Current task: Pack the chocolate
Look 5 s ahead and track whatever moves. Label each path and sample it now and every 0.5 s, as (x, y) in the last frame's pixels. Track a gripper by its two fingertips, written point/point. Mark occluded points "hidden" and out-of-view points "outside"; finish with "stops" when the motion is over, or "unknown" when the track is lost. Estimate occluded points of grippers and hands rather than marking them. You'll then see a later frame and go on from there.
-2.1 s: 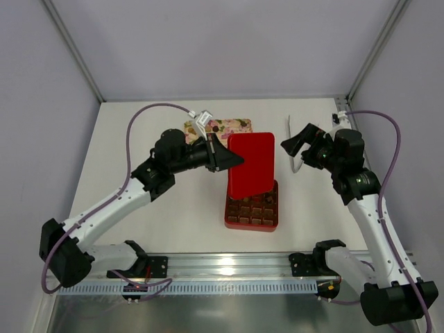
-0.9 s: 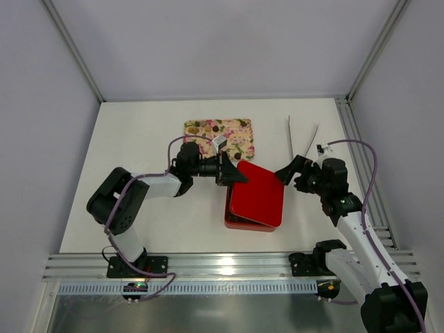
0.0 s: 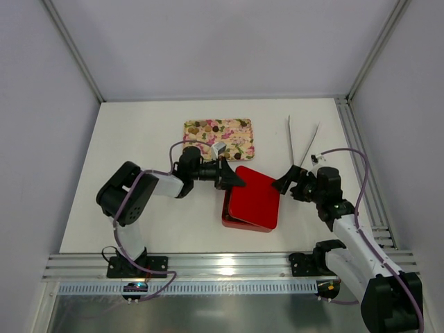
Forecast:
red square lid: (255, 198) (251, 194) (250, 194) (248, 194) (245, 195) (244, 196) stops
red chocolate box base: (250, 205) (247, 202) (245, 201) (244, 200) stops
robot's left gripper: (245, 185)/(246, 184) (241, 182)/(242, 181) (240, 181)/(240, 180) (239, 183)/(240, 180) (235, 186)/(237, 180) (226, 186)/(230, 180) (219, 186)/(225, 180) (215, 187)/(221, 181) (209, 191)/(217, 186) (212, 195)/(221, 190) (215, 198)/(224, 194)
robot's right gripper: (273, 183)/(290, 188) (271, 187)/(287, 192) (264, 191)/(277, 197) (261, 186)/(271, 192) (260, 186)/(271, 193) (260, 187)/(270, 194) (259, 188)/(269, 194) (259, 190)/(270, 196) (258, 188)/(271, 193) (256, 192)/(271, 196) (251, 191)/(268, 194)

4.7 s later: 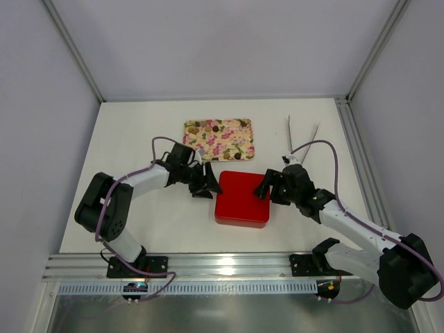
robot's left gripper: (213, 197)/(222, 192) (215, 198)/(224, 194) (216, 198)/(223, 195) (218, 200)/(225, 196) (218, 201)/(225, 197) (218, 201)/(226, 197) (216, 202)/(225, 197) (218, 200)/(227, 196) (219, 201)/(229, 196) (219, 201)/(229, 196) (219, 205)/(229, 201)
robot's right gripper: (254, 192)/(270, 196) (251, 192)/(268, 195) (251, 194)/(267, 197) (253, 195)/(268, 199) (254, 195)/(268, 200) (256, 198)/(268, 203) (254, 210)/(266, 215) (253, 225)/(263, 229) (265, 208)/(280, 216) (265, 194)/(275, 199) (262, 183)/(271, 187)

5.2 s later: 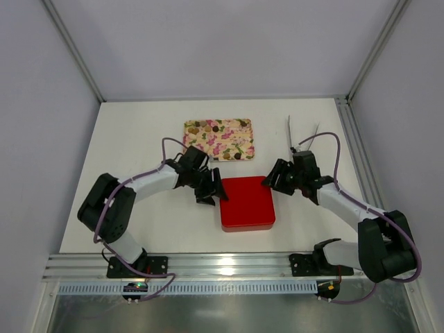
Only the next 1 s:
robot's left gripper: (215, 203)/(227, 199) (197, 174)/(214, 171) (182, 163)/(201, 162)
robot's right gripper: (262, 183)/(273, 187) (265, 154)/(284, 159) (290, 146)/(313, 150)

